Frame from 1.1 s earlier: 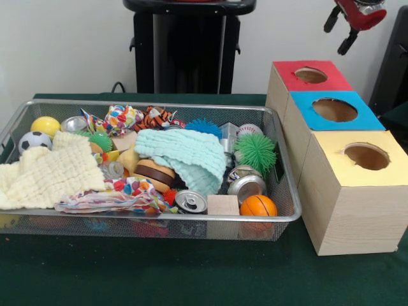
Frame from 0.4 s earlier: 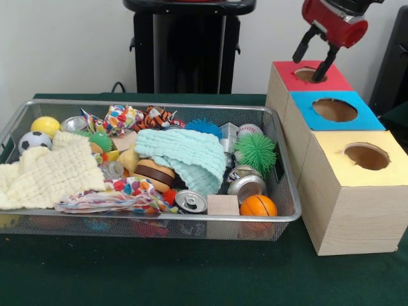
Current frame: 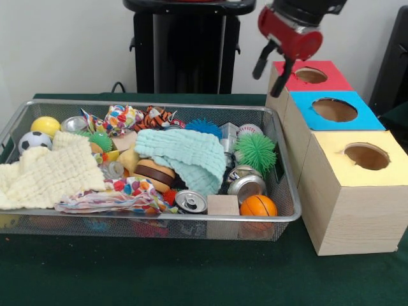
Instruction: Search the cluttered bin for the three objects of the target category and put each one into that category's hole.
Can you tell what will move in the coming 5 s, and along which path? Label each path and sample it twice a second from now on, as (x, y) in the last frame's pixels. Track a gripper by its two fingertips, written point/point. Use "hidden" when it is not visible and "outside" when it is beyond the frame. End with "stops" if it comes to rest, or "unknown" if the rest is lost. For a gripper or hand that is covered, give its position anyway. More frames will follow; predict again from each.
mint green cloth: (186, 157) (186, 157) (186, 157) (185, 157) (178, 156) (170, 153) (164, 153) stops
gripper: (262, 93)/(248, 79) (205, 118)/(192, 105) (193, 129)/(178, 116) (180, 136)/(165, 124) (148, 140)/(133, 127) (133, 148)/(118, 136) (119, 152)/(104, 140) (121, 155)/(106, 144) (132, 165)/(116, 154) (133, 177)/(116, 165) (128, 190)/(111, 178)

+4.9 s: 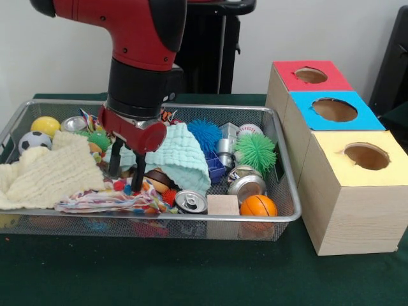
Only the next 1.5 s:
polka-dot cloth: (118, 198) (120, 197) (112, 196) (106, 194)
gripper: (129, 187)/(111, 176) (133, 195)/(116, 183) (122, 189)/(106, 177) (105, 173)/(91, 162)

